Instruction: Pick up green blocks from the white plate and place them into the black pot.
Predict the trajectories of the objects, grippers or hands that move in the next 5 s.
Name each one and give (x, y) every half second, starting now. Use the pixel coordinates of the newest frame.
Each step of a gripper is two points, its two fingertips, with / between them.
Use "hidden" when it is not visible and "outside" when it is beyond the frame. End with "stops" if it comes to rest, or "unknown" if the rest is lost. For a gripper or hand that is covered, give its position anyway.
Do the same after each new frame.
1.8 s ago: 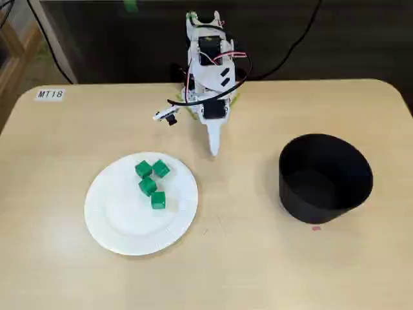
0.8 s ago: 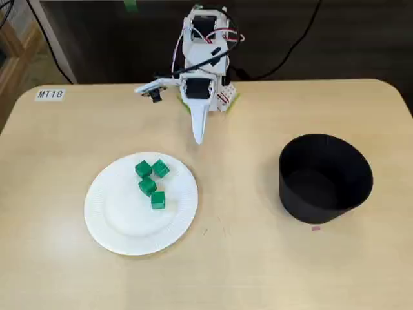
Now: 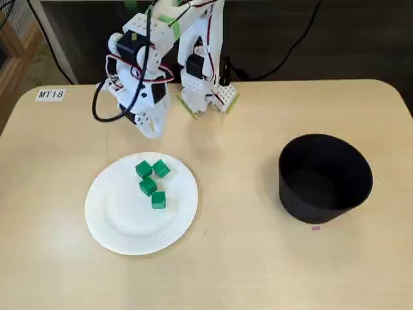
green block: (143, 169) (143, 169) (142, 170) (141, 171) (127, 187) (294, 156) (296, 178) (298, 196) stops
gripper: (154, 136)/(154, 136) (151, 146)/(133, 165) (147, 161)/(133, 175) (143, 170)/(136, 176) (130, 186)/(122, 189) (293, 158)/(295, 158) (331, 155)/(338, 154) (307, 161)/(317, 162) (206, 161)/(206, 161) (174, 169)/(174, 169) (165, 170)/(168, 196)

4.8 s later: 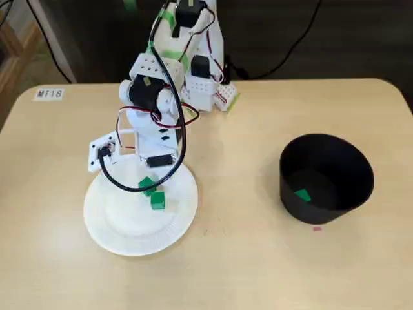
green block: (158, 200) (158, 200) (158, 200) (155, 200) (148, 198) (219, 179) (290, 161) (330, 155) (325, 168) (320, 181) (318, 187)
gripper: (166, 171)/(168, 185) (166, 181)/(170, 203) (161, 184)/(164, 207) (161, 194)/(161, 203) (154, 195)/(153, 203) (239, 159)/(238, 162) (342, 142)/(350, 142) (328, 152)/(355, 154) (286, 159)/(286, 159) (196, 163)/(196, 163) (168, 176)/(168, 176)

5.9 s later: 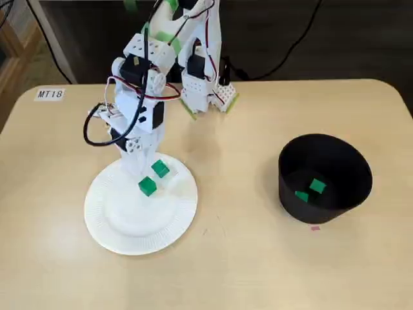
green block: (148, 186) (148, 186) (149, 186) (150, 185) (135, 186) (247, 173) (329, 159) (326, 166) (320, 181) stops
gripper: (141, 174)/(138, 175) (155, 161)/(142, 175) (152, 174)/(138, 187) (153, 182)/(144, 191) (133, 188)/(125, 192) (273, 171)/(276, 174) (332, 163)/(340, 162) (320, 155)/(343, 155) (243, 156)/(243, 156) (172, 147)/(172, 147) (164, 138)/(151, 158)

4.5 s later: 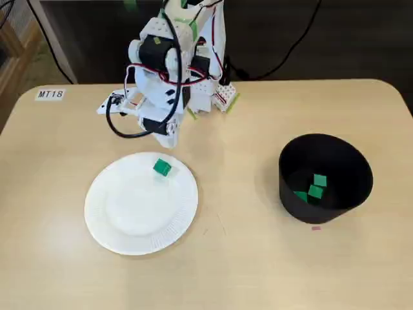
green block: (163, 167) (163, 167) (163, 167) (159, 169) (155, 171) (205, 164) (323, 142) (329, 161) (334, 196) stops
gripper: (172, 147)/(172, 147) (164, 138)/(151, 158) (168, 140)/(155, 165) (169, 150)/(158, 174) (168, 155)/(164, 163) (160, 178)/(154, 185) (324, 150)/(330, 150) (327, 157)/(339, 156) (308, 160)/(323, 160) (213, 139)/(213, 139) (220, 149)/(220, 149)

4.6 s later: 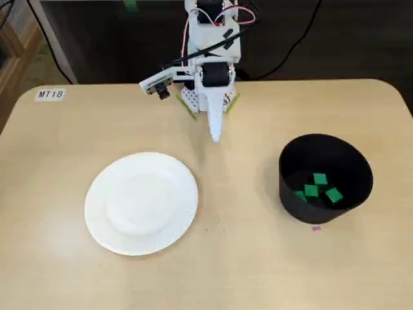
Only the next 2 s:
gripper: (214, 140)/(214, 140) (220, 151)/(220, 151) (217, 156)/(217, 156) stops

